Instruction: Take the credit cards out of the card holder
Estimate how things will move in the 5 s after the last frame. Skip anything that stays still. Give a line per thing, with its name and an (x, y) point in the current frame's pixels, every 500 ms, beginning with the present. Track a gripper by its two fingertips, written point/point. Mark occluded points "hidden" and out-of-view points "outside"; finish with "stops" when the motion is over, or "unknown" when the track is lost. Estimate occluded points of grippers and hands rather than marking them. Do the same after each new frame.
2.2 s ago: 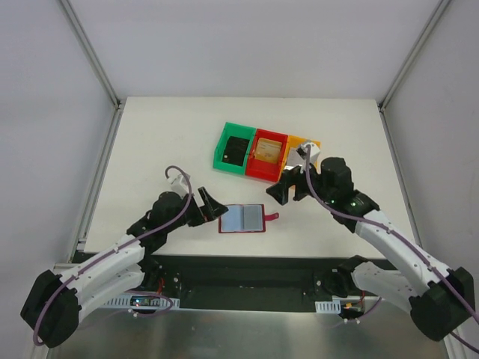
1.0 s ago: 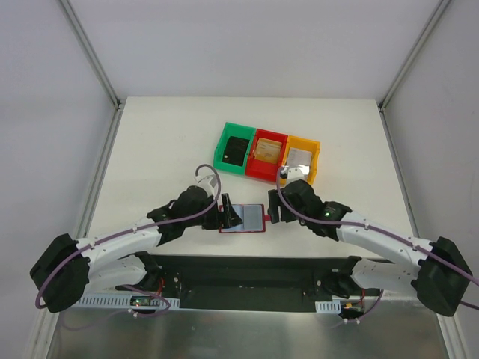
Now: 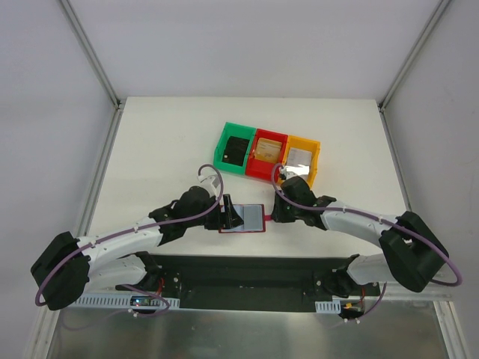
robot's left gripper: (229, 222)/(243, 222) (229, 222)/(243, 221) (233, 218)/(248, 218) (241, 216)/(256, 217) (246, 215)/(259, 216) (248, 215)/(258, 217) (244, 213)/(251, 214) (247, 213)/(259, 216) (248, 216)/(257, 218) (237, 212)/(247, 213) (246, 208)/(258, 211)

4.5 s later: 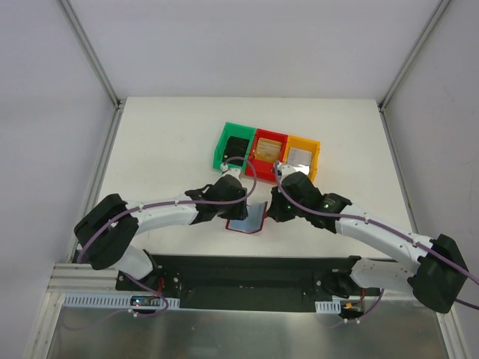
robot's left gripper: (236, 212)/(247, 213) (246, 208)/(259, 211) (249, 215)/(259, 218) (248, 217)/(256, 220) (232, 213)/(243, 215) (229, 199)/(242, 201) (248, 215)/(258, 217) (254, 214)/(265, 217) (252, 215)/(263, 219) (255, 216)/(266, 219) (255, 218)/(265, 222)

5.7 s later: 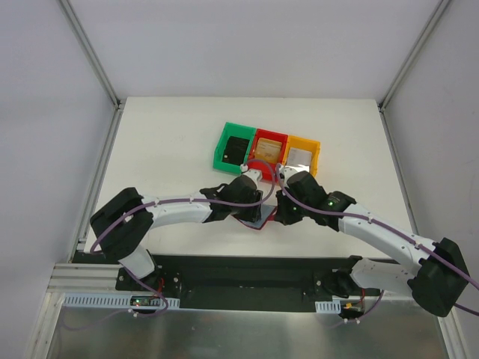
red card holder: (254, 212) (256, 210) (257, 211) (260, 215) (263, 218) (262, 218) (259, 217) (255, 217) (251, 217) stops
black credit card: hidden hidden hidden (252, 211) (254, 213) (253, 213) (250, 212) (244, 212) (241, 213) stops
robot's left gripper: (249, 212)/(258, 215) (245, 207)/(254, 209) (231, 202)/(240, 203) (226, 205)/(235, 206) (255, 208)/(262, 210) (251, 210)/(258, 211) (239, 213)/(246, 213) (226, 214)/(237, 214) (220, 215)/(231, 214) (221, 210)/(233, 208) (228, 217)/(235, 216)
robot's right gripper: (276, 218)/(276, 218) (276, 218)/(276, 218) (280, 218)/(280, 218) (285, 220)/(285, 220) (288, 224)/(288, 224) (287, 223)/(294, 222) (279, 222)/(288, 221) (275, 221)/(287, 221) (272, 214)/(278, 214) (271, 212)/(276, 211) (270, 207)/(274, 205)

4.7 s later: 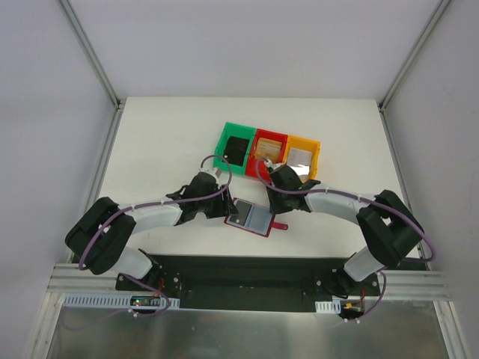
robot's left gripper: (228, 213)/(238, 212) (225, 222)/(232, 221) (212, 217)/(223, 215) (220, 215)/(231, 214) (231, 222)/(241, 221) (222, 214)/(234, 213) (236, 221)/(245, 221) stops
robot's right gripper: (271, 210)/(276, 209) (270, 205)/(274, 204) (272, 196)/(284, 193) (272, 218)/(283, 216) (265, 216)/(275, 214) (255, 211)/(265, 209) (249, 211)/(260, 209) (247, 212)/(256, 211) (246, 215)/(254, 215) stops

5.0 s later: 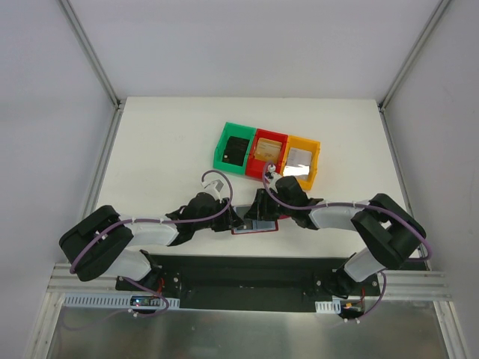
robot's left gripper: (237, 222)/(243, 221) (237, 222)/(243, 221) (237, 222)/(243, 221) (237, 222)/(243, 221) (237, 222)/(243, 221) (237, 222)/(243, 221) (236, 222)/(243, 221) (231, 219)/(239, 218) (230, 215)/(236, 214) (229, 219)/(230, 219) (230, 217)/(231, 217)

